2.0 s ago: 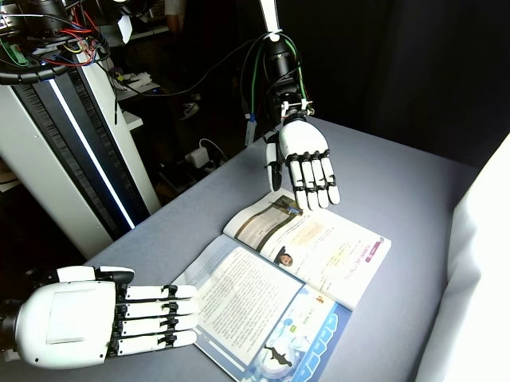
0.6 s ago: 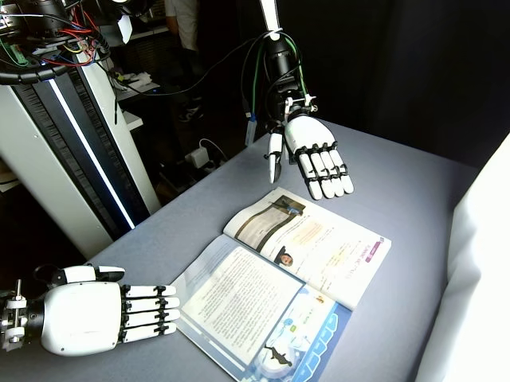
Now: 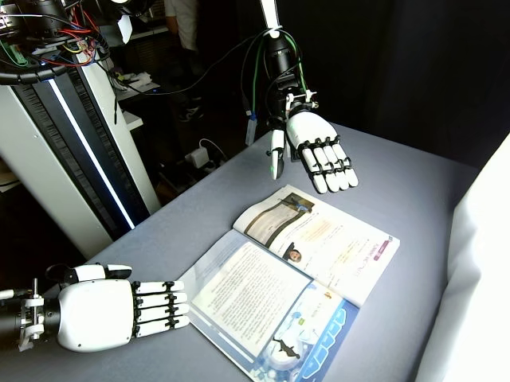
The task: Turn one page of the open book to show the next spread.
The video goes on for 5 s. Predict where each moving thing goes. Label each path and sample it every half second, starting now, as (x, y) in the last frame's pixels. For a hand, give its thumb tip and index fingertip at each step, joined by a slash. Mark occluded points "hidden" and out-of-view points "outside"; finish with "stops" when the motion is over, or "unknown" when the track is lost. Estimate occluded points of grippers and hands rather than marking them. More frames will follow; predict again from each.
blue and white book page: (265, 308) (265, 308) (265, 308) (281, 297) (297, 278) (313, 258) (325, 253) (333, 248) (304, 261) (281, 286) (274, 305)
left robot hand: (131, 271)/(182, 285) (129, 259)/(184, 274) (138, 258)/(192, 269) (154, 252)/(209, 261) (184, 235)/(236, 241) (217, 216)/(265, 218) (236, 187)/(282, 180) (228, 164)/(278, 147) (214, 152)/(273, 124) (191, 170)/(267, 148) (161, 220)/(244, 220)
right robot hand: (275, 178)/(323, 192) (276, 177)/(324, 190) (276, 177)/(324, 189) (280, 174)/(328, 183) (286, 167)/(336, 171) (292, 159)/(345, 158) (297, 150)/(352, 143) (307, 135)/(363, 120) (316, 132)/(360, 122) (311, 138)/(355, 132) (294, 148)/(347, 143)

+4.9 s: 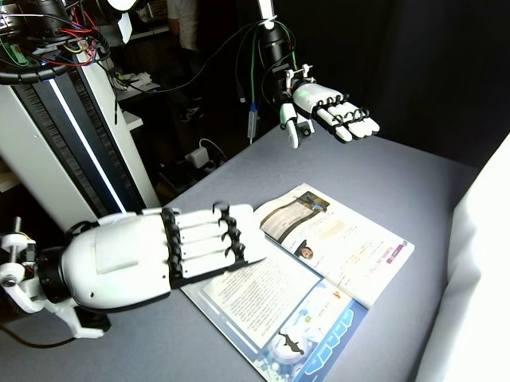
blue and white book page: (274, 305) (274, 305) (274, 305) (279, 303) (291, 293) (310, 272) (328, 255) (336, 245) (335, 242) (332, 242) (330, 241)
left robot hand: (162, 213)/(251, 211) (156, 249)/(217, 257) (155, 265)/(210, 279) (162, 268)/(215, 280) (181, 263)/(234, 271) (212, 242)/(265, 244) (240, 218)/(289, 214) (266, 194)/(319, 182) (254, 201)/(314, 193) (233, 215)/(300, 213) (206, 228)/(276, 231)
right robot hand: (295, 146)/(349, 140) (291, 156)/(341, 157) (292, 156)/(343, 156) (293, 153)/(346, 151) (296, 150)/(349, 145) (297, 146)/(351, 139) (296, 142)/(352, 133) (295, 137)/(351, 126) (293, 138)/(348, 125) (291, 139)/(345, 126) (289, 142)/(341, 128)

